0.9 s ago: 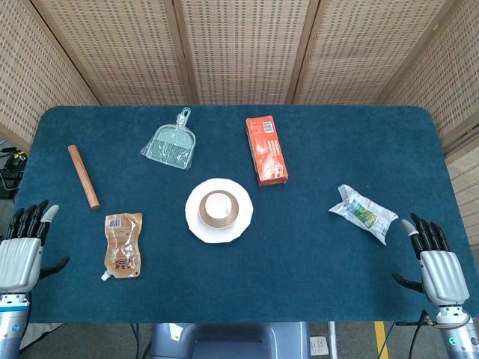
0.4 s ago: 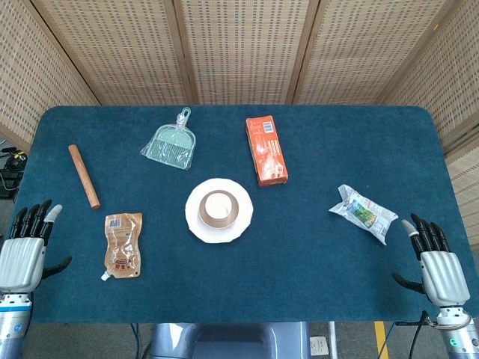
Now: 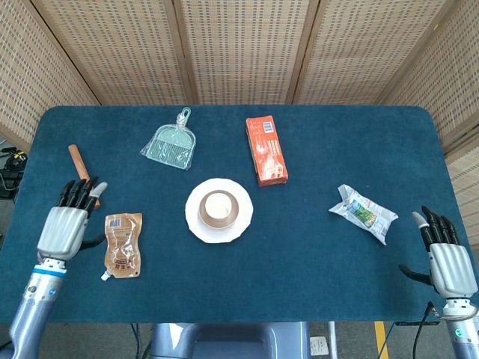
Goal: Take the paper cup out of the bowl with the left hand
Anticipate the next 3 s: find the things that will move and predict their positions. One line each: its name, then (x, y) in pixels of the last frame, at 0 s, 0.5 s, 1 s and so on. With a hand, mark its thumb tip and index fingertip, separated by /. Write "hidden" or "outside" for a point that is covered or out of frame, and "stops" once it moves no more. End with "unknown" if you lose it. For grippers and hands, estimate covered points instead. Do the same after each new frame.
white paper cup: (219, 206) (219, 206) (219, 206) (220, 206) (208, 193) (159, 191) (152, 206)
left robot hand: (104, 236)/(106, 184) (169, 218)/(188, 174) (202, 217)/(220, 180) (214, 217)/(229, 188) (202, 204)/(215, 174) (153, 204)/(161, 171) (146, 224)/(156, 188)
right robot hand: (400, 266)/(413, 213) (410, 256)/(430, 204) (421, 253)/(444, 202) (425, 252)/(449, 201) (425, 253)/(450, 202) (419, 255)/(442, 203) (417, 256)/(439, 204)

